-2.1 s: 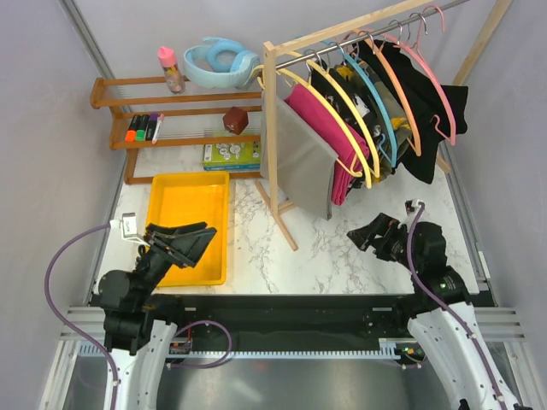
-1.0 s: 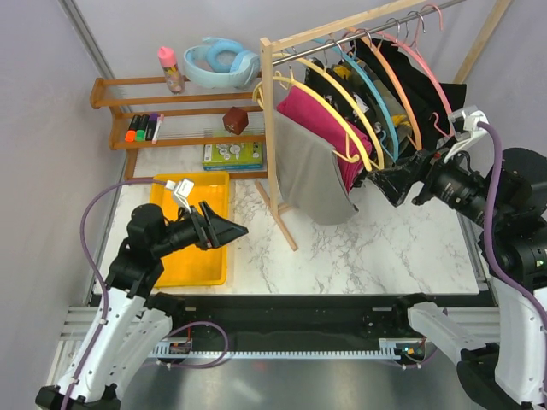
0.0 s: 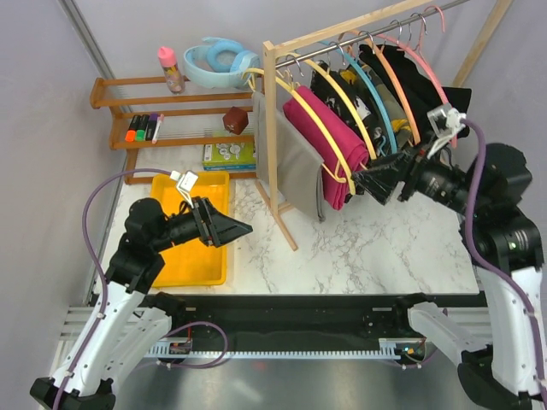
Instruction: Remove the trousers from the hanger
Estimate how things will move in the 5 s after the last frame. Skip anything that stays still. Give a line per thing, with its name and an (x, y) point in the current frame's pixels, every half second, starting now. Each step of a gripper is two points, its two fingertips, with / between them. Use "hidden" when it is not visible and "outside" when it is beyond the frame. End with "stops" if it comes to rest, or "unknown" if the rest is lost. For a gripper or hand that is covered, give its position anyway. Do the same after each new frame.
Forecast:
grey trousers: (290, 156) (299, 167) (296, 165) (292, 160) (299, 160) (306, 158) (311, 174) (326, 203) (330, 208) (335, 213) (335, 215)
yellow hanger with straight bar: (306, 124) (310, 130) (309, 128) (308, 126) (316, 121) (327, 113) (330, 129) (341, 163) (347, 170) (352, 177) (352, 177)
robot's left gripper: (241, 223)/(251, 226) (240, 222)/(250, 227) (239, 226)/(249, 231) (239, 229)/(248, 234) (238, 229)/(247, 235) (237, 230)/(247, 236) (243, 220)/(250, 229) (294, 238)/(305, 257) (334, 231)/(360, 255) (341, 218)/(359, 233) (347, 222)/(367, 238)
robot's right gripper: (354, 173)/(371, 161) (320, 168)/(334, 158) (311, 149)/(324, 141) (317, 131)/(318, 130) (324, 122)/(326, 122) (321, 104)/(323, 105) (327, 122)/(329, 122) (345, 159)/(347, 159) (361, 171)/(362, 172) stops

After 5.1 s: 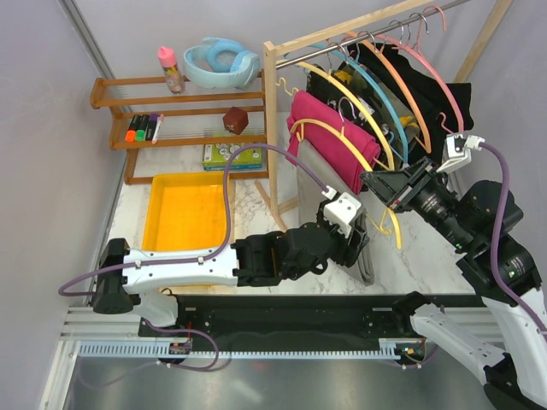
grey trousers: (335, 215) (337, 215) (340, 215) (335, 223) (331, 231) (294, 204) (219, 182) (151, 191) (174, 188) (179, 186) (182, 206)
yellow hanger with straight bar: (352, 177) (355, 177) (361, 178) (360, 188) (359, 199) (360, 217) (361, 231) (362, 236) (361, 232) (361, 231) (355, 228)
robot's left gripper: (349, 223)/(368, 239) (353, 222)/(358, 225) (348, 224)/(348, 224) (335, 223)/(335, 223) (321, 204)/(321, 204) (290, 132)/(290, 132) (173, 78)/(173, 78) (161, 129)/(161, 129) (189, 145)/(189, 145) (142, 116)/(142, 116) (170, 161)/(170, 161)
robot's right gripper: (364, 172)/(365, 173) (369, 174)/(370, 174) (374, 177)/(375, 177) (371, 181)/(373, 181) (371, 196)/(372, 196) (366, 215)/(368, 215) (363, 229)/(364, 229) (363, 232)/(364, 233) (362, 228)/(364, 228) (362, 228)/(363, 228) (356, 228)/(358, 228)

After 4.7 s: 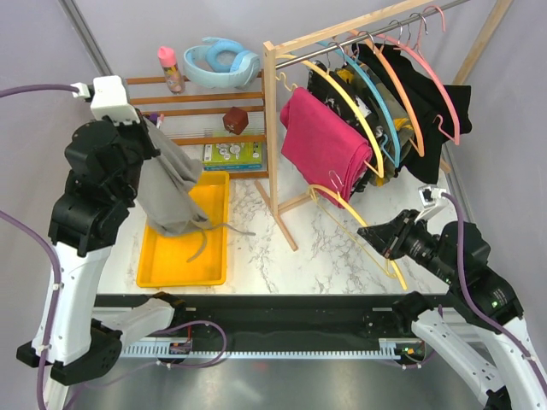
grey trousers: (168, 186) (195, 225) (195, 225) (193, 226) (191, 228) stops
yellow hanger with straight bar: (361, 231) (350, 224) (340, 210) (330, 182) (320, 156) (309, 130) (308, 121) (312, 123) (310, 138) (296, 131) (299, 132)
robot's left gripper: (144, 122)/(144, 122) (178, 200)/(178, 200) (175, 215)/(184, 211) (169, 213)/(199, 201) (188, 200)/(212, 198) (198, 203)/(221, 204) (200, 203)/(222, 204) (201, 204)/(222, 205) (205, 204)/(226, 206) (219, 202)/(238, 206) (233, 206)/(247, 212)
robot's right gripper: (360, 229)/(362, 229) (353, 222)/(354, 221) (345, 205)/(346, 205) (345, 171)/(346, 172) (327, 148)/(328, 149) (311, 120)/(312, 121) (311, 105)/(313, 106) (314, 115)/(316, 115) (315, 136)/(317, 137) (305, 153)/(315, 152) (329, 157)/(348, 152)

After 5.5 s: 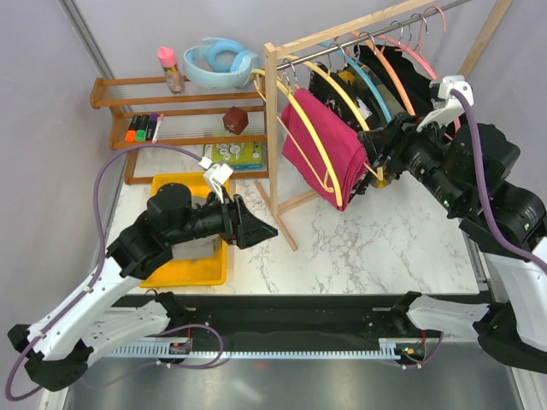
magenta trousers: (324, 147) (326, 146) (325, 147) (323, 147) (322, 146) (321, 147) (320, 149) (323, 153) (327, 152) (336, 176) (345, 200)
yellow hanger with wavy bar: (336, 112) (337, 110) (335, 112) (334, 113) (332, 113) (331, 113) (329, 114) (331, 113) (333, 109) (339, 132) (345, 157)
robot's left gripper: (262, 221)/(277, 230) (264, 221)/(279, 231) (263, 220)/(278, 230) (263, 220)/(277, 231) (262, 220)/(276, 231) (262, 220)/(276, 231) (262, 220)/(276, 230) (261, 220)/(274, 230) (258, 220)/(272, 231) (262, 222)/(274, 232) (296, 249)/(310, 266)
robot's right gripper: (360, 133)/(380, 130) (359, 112)/(378, 111) (355, 128)/(369, 125) (351, 128)/(361, 125) (347, 124)/(353, 122) (344, 120)/(347, 119) (340, 117)/(343, 117) (339, 107)/(341, 107) (334, 92)/(337, 92) (336, 110)/(338, 111) (348, 145)/(350, 145)

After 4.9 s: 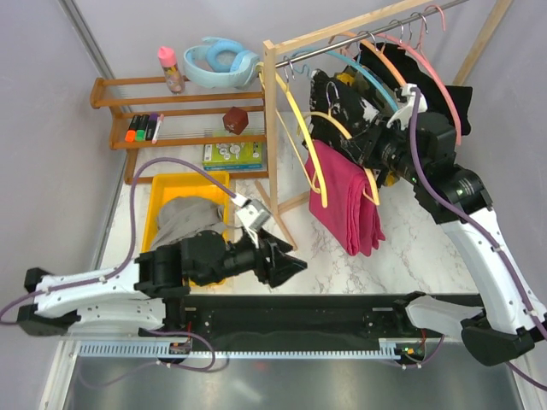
yellow hanger with straight bar: (297, 131) (297, 135) (298, 137) (300, 132) (301, 129) (301, 127) (303, 122) (298, 120) stops
magenta trousers: (344, 198) (346, 211) (347, 223) (347, 230) (347, 235) (347, 243) (348, 250) (318, 236) (240, 228) (226, 229) (227, 225)
yellow hanger with wavy bar: (344, 155) (347, 170) (349, 183) (350, 189) (352, 196) (350, 212) (350, 231) (352, 239) (349, 238) (350, 240) (355, 241)
robot's left gripper: (292, 246)/(307, 263) (319, 244)/(339, 262) (337, 234)/(367, 253) (349, 233)/(369, 244) (359, 237)/(359, 237) (360, 239)/(360, 239) (354, 241)/(354, 241) (302, 213)/(302, 213) (231, 191)/(231, 191) (222, 189)/(222, 189) (197, 174)/(197, 174)
robot's right gripper: (347, 143)/(349, 143) (354, 165)/(356, 165) (356, 173)/(358, 174) (360, 181)/(362, 182) (363, 189)/(364, 190) (359, 206)/(361, 206) (358, 221)/(360, 222) (364, 232)/(366, 232) (365, 234)/(367, 234) stops

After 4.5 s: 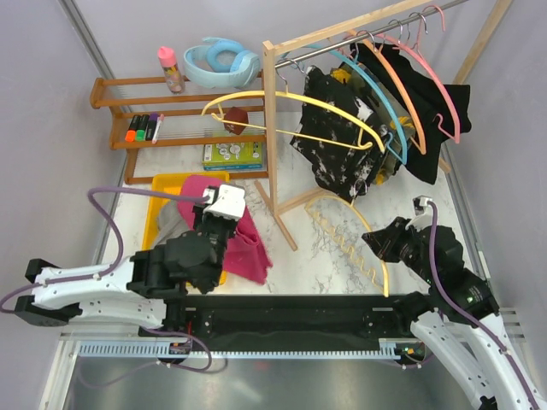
yellow hanger with straight bar: (295, 118) (297, 117) (295, 119) (295, 118) (297, 118) (299, 119) (301, 121) (303, 122) (304, 124) (303, 127) (303, 129)
magenta trousers: (226, 229) (227, 225) (195, 203) (184, 235) (190, 235) (193, 233) (198, 227) stops
yellow hanger with wavy bar: (350, 240) (355, 241) (356, 241) (355, 240) (355, 241) (366, 242) (369, 235) (362, 215) (356, 191) (348, 164) (338, 127)
robot's left gripper: (222, 189)/(222, 189) (196, 174)/(196, 174) (149, 164)/(149, 164) (171, 182)/(171, 182) (169, 193)/(169, 193) (172, 197)/(193, 197) (174, 186)/(203, 185) (190, 192)/(214, 195) (193, 195)/(215, 200) (195, 196)/(216, 202) (196, 198)/(217, 205)
robot's right gripper: (365, 235)/(367, 236) (368, 237)/(370, 237) (368, 236)/(370, 236) (366, 235)/(368, 235) (366, 236)/(368, 236) (375, 234)/(377, 234) (371, 223)/(373, 223) (364, 204)/(367, 204) (366, 184)/(368, 184) (354, 153)/(356, 153) (347, 115)/(349, 115)

